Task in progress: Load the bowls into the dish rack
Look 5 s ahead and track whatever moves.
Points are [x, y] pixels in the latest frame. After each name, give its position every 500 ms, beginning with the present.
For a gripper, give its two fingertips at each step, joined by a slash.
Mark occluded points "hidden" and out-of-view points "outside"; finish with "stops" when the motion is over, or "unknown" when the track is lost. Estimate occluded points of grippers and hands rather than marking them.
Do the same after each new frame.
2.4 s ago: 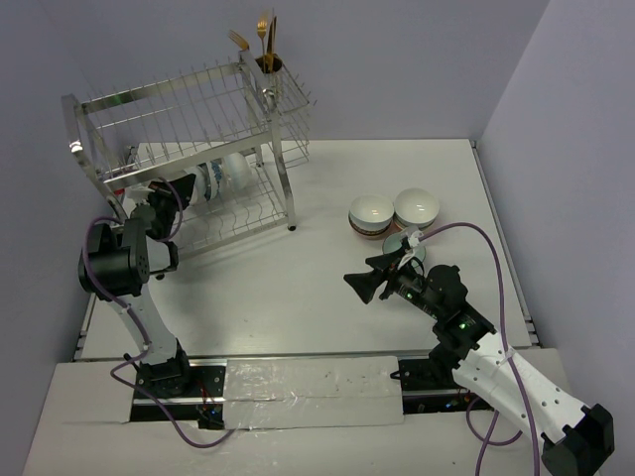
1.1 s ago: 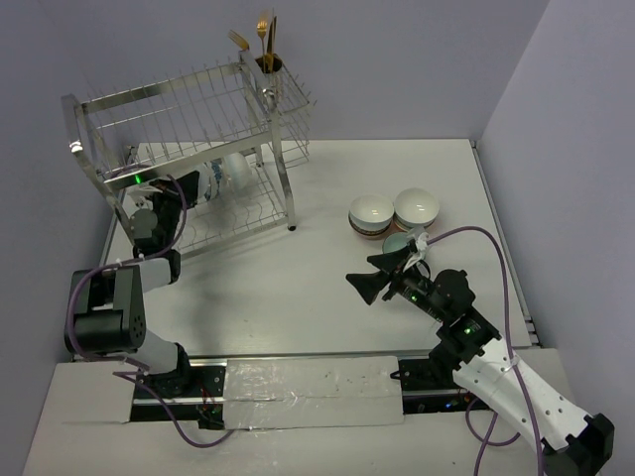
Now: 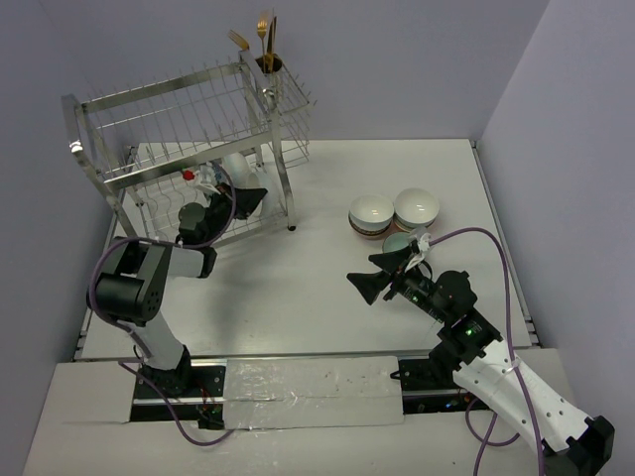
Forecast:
white bowl: [260, 194] [258, 196] [262, 196] [267, 203] [273, 228] [279, 253] [285, 264] [287, 266] [285, 266] [282, 267] [279, 268]
robot's left gripper: [265, 189]/[265, 189] [269, 189]/[269, 189] [268, 186]/[268, 186] [262, 190]/[262, 190] [265, 207]/[265, 207] [300, 246]/[300, 246] [307, 267]/[309, 268] [298, 263]/[314, 270] [290, 268]/[309, 281] [290, 276]/[301, 284] [295, 283]/[295, 283]

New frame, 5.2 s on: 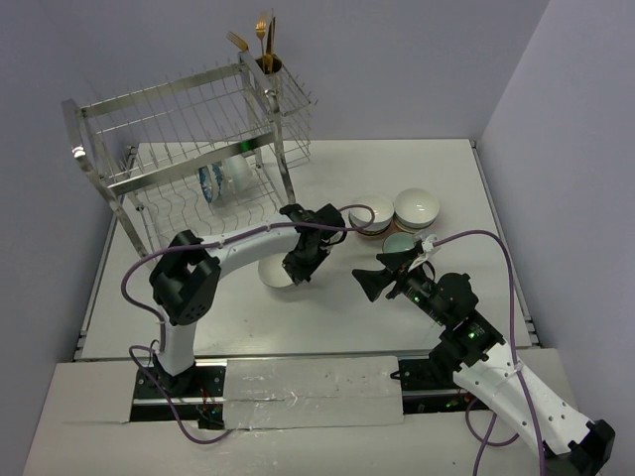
white bowl: [278, 269] [261, 241] [249, 217] [251, 208] [255, 200] [259, 194] [260, 191] stops
robot's left gripper: [297, 281]/[297, 281] [278, 233]/[278, 233] [261, 211]/[261, 211] [262, 205]/[262, 205] [267, 196]/[267, 196] [270, 190]/[270, 190] stops

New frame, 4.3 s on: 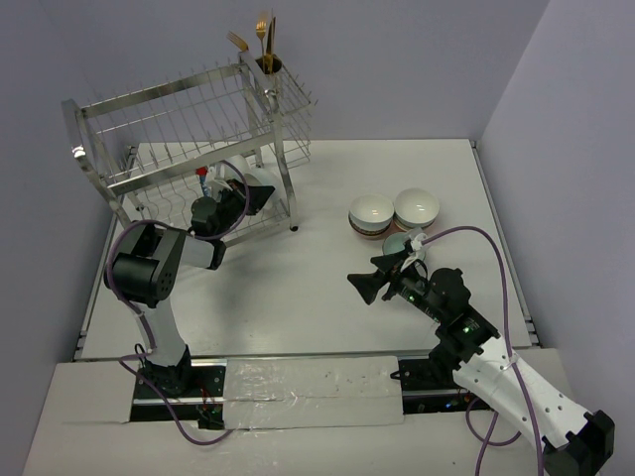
white bowl: [261, 188] [261, 188] [261, 188] [262, 188] [262, 188] [262, 189] [263, 191] [265, 193] [272, 195] [277, 196] [278, 196]
robot's left gripper: [273, 186]/[273, 186] [273, 187]/[273, 187] [275, 183]/[275, 183] [276, 186]/[276, 186] [276, 190]/[276, 190] [277, 191]/[277, 191] [279, 196]/[279, 196] [281, 198]/[281, 198] [285, 204]/[286, 204] [289, 207]/[289, 207] [289, 208]/[289, 208]

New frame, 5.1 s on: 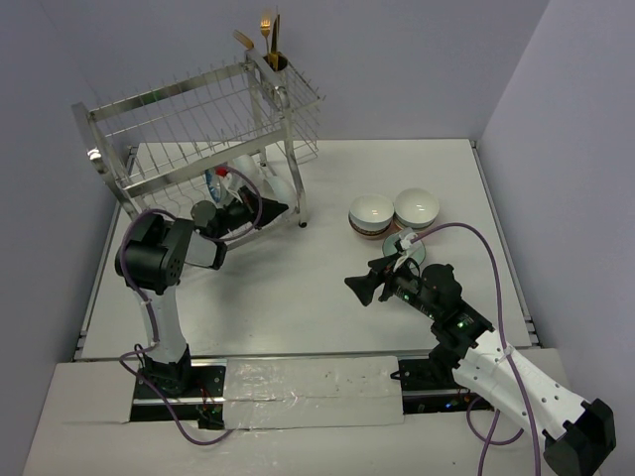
white bowl: [279, 195] [281, 194] [281, 194] [281, 193] [281, 193] [279, 191] [275, 187] [271, 188] [263, 194] [259, 197] [259, 198]
robot's left gripper: [288, 206]/[288, 206] [289, 204]/[289, 204] [286, 205]/[286, 205] [284, 204]/[284, 204] [284, 202]/[284, 202] [281, 200]/[281, 200] [276, 195]/[276, 195] [273, 196]/[273, 196] [269, 205]/[269, 205] [267, 209]/[267, 209] [265, 221]/[268, 217]

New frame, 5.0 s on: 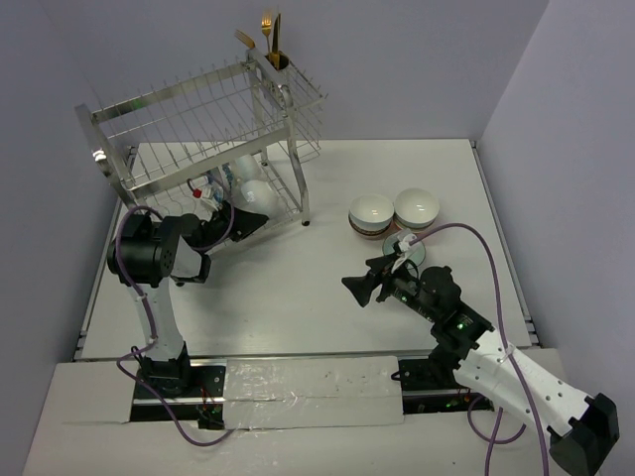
pale green bowl: [404, 249] [404, 249] [404, 249] [404, 249] [404, 249] [403, 250] [403, 250] [403, 251] [395, 253] [338, 263] [329, 273]
robot's left gripper: [265, 221]/[268, 217] [261, 219]/[265, 213] [257, 207]/[264, 204] [258, 205]/[266, 201] [270, 225]/[279, 219] [274, 243]/[288, 237] [260, 244]/[286, 243] [228, 230]/[262, 232] [232, 233]/[265, 245] [289, 261]/[309, 290] [303, 283]/[310, 314]
robot's right gripper: [342, 278]/[365, 261] [344, 276]/[367, 259] [344, 275]/[367, 259] [349, 269]/[374, 254] [375, 254]/[405, 254] [405, 243]/[438, 257] [411, 252]/[436, 268] [418, 256]/[428, 263] [417, 261]/[417, 261] [357, 257]/[357, 257] [337, 263]/[337, 263]

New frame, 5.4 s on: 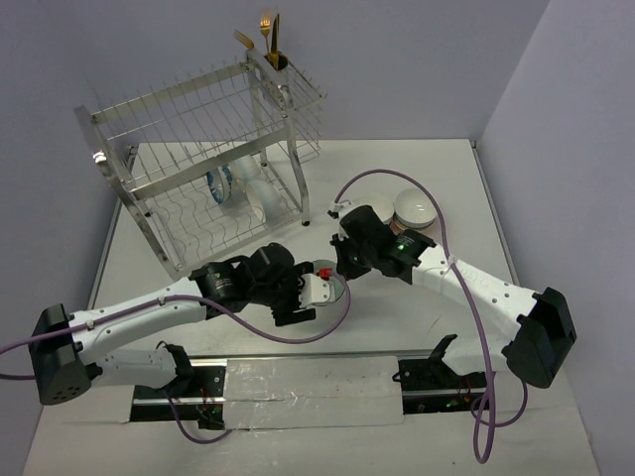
pale green bowl: [322, 282] [322, 284] [322, 286] [308, 276] [280, 252] [250, 229] [224, 211] [213, 205] [207, 198] [204, 195] [201, 192]
robot's left gripper: [305, 288]/[307, 316] [310, 299]/[309, 320] [313, 310]/[313, 312] [312, 316]/[312, 317] [294, 285]/[295, 286] [252, 230]/[252, 230] [227, 209]/[227, 209] [223, 204]/[224, 204] [219, 197]/[220, 197] [215, 193]/[216, 193] [212, 183]/[213, 183]
robot's right gripper: [339, 269]/[339, 269] [338, 271]/[338, 271] [336, 273]/[336, 273] [322, 280]/[346, 265] [348, 249]/[381, 238] [355, 249]/[387, 241] [349, 256]/[378, 246] [350, 260]/[377, 248] [347, 263]/[374, 250] stops

